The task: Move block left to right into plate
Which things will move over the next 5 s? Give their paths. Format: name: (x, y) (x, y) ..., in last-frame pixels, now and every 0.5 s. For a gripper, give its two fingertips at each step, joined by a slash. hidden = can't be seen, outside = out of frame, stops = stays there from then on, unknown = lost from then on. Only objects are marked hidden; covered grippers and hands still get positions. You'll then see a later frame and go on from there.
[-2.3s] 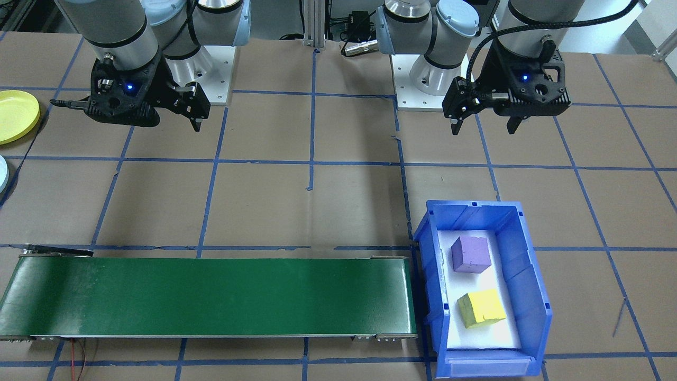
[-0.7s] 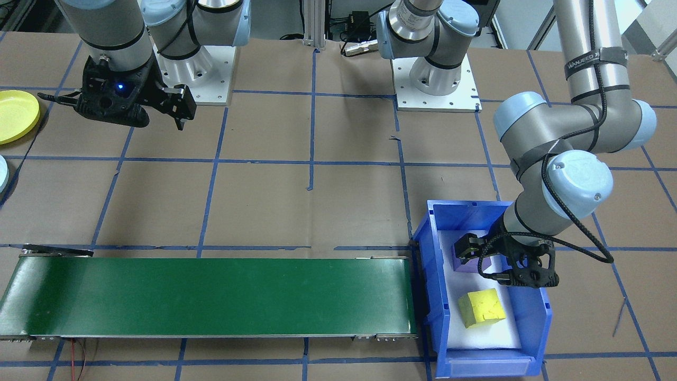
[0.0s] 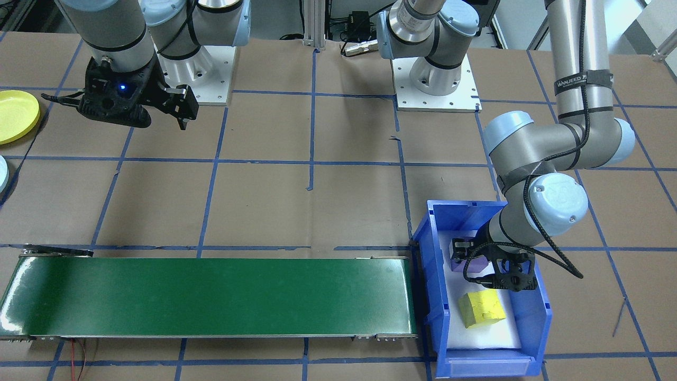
purple block: (471, 254) (457, 257) (444, 261) (418, 273) (389, 288) (361, 301) (343, 301) (327, 301) (311, 301) (294, 301) (278, 301)
yellow block: (481, 308) (481, 308) (481, 308) (481, 308) (481, 308) (481, 308) (481, 308) (481, 308) (481, 308) (481, 308) (489, 292)
robot's left gripper: (478, 261)/(465, 261) (498, 255)/(482, 256) (474, 256)/(457, 256) (416, 288)/(391, 288) (407, 295)/(363, 293) (420, 282)/(369, 279) (489, 301)/(441, 307) (508, 304)/(466, 314) (507, 302)/(469, 312) (494, 312)/(473, 316) (497, 309)/(481, 311)
robot's right gripper: (183, 125)/(132, 117) (183, 125)/(132, 117) (183, 125)/(132, 117) (184, 125)/(134, 118) (182, 126)/(132, 119) (184, 151)/(133, 145) (207, 240)/(159, 237) (229, 278)/(184, 276) (235, 278)/(191, 277) stops

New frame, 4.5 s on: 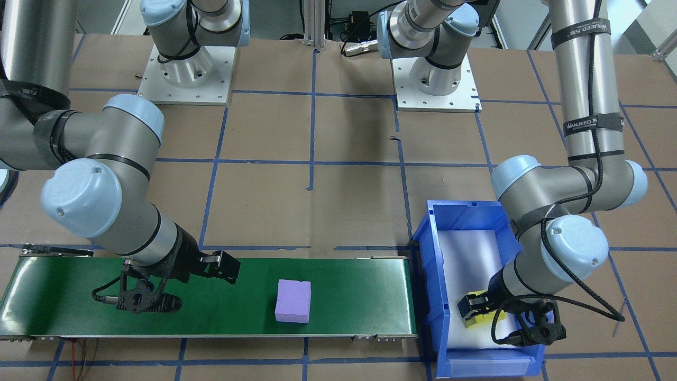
purple block: (293, 301) (276, 301) (260, 302) (243, 302) (227, 303) (214, 304) (147, 300) (47, 291) hidden hidden hidden
yellow block: (481, 308) (489, 291) (480, 276) (430, 270) (381, 264) (375, 283) (372, 291) (372, 291) (365, 291) (357, 291) (345, 291)
robot's left gripper: (492, 312)/(474, 316) (499, 308)/(482, 310) (504, 270)/(485, 271) (441, 243)/(422, 243) (395, 264)/(377, 264) (387, 287)/(369, 287) (386, 296)/(366, 296) (386, 297)/(365, 297) (400, 294)/(356, 294) (410, 278)/(362, 278) (466, 210)/(417, 213)
robot's right gripper: (235, 279)/(191, 278) (235, 279)/(191, 278) (239, 279)/(196, 279) (240, 280)/(197, 279) (240, 287)/(198, 287) (239, 300)/(200, 299) (202, 303)/(177, 309) (90, 290)/(58, 301) outside outside outside

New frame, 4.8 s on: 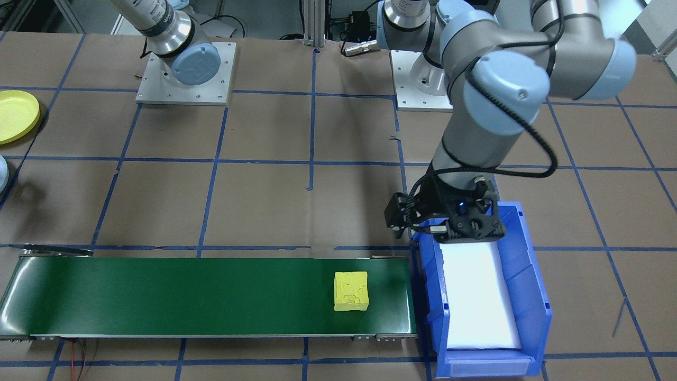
yellow block: (351, 291) (335, 291) (318, 291) (301, 291) (283, 291) (267, 291) (250, 291) (234, 291) (218, 292) (202, 292) (183, 292)
robot's left gripper: (446, 235)/(397, 238) (485, 157)/(434, 159) (498, 119)/(446, 122) (496, 119)/(444, 120) (500, 119)/(448, 120) stops
robot's right gripper: outside outside (35, 201)/outside (106, 244)/(54, 251) (164, 275)/(119, 276) (184, 285)/(143, 284) (196, 286)/(157, 283) (204, 287)/(166, 283) (211, 290)/(175, 283) (211, 294)/(176, 287) (199, 297)/(187, 296)

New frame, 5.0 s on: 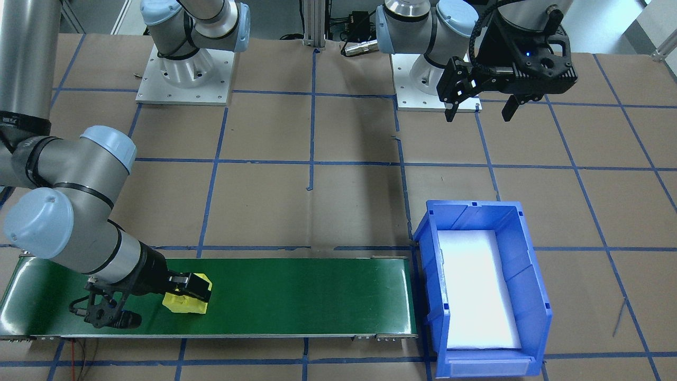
yellow block: (187, 293) (112, 274) (59, 260) hidden hidden hidden hidden (0, 103) (1, 115) (2, 126) (2, 126)
robot's right gripper: (201, 297)/(189, 296) (150, 286)/(134, 287) (43, 251)/(25, 253) outside outside outside outside (2, 107)/outside (0, 120)/outside outside (29, 173)/outside

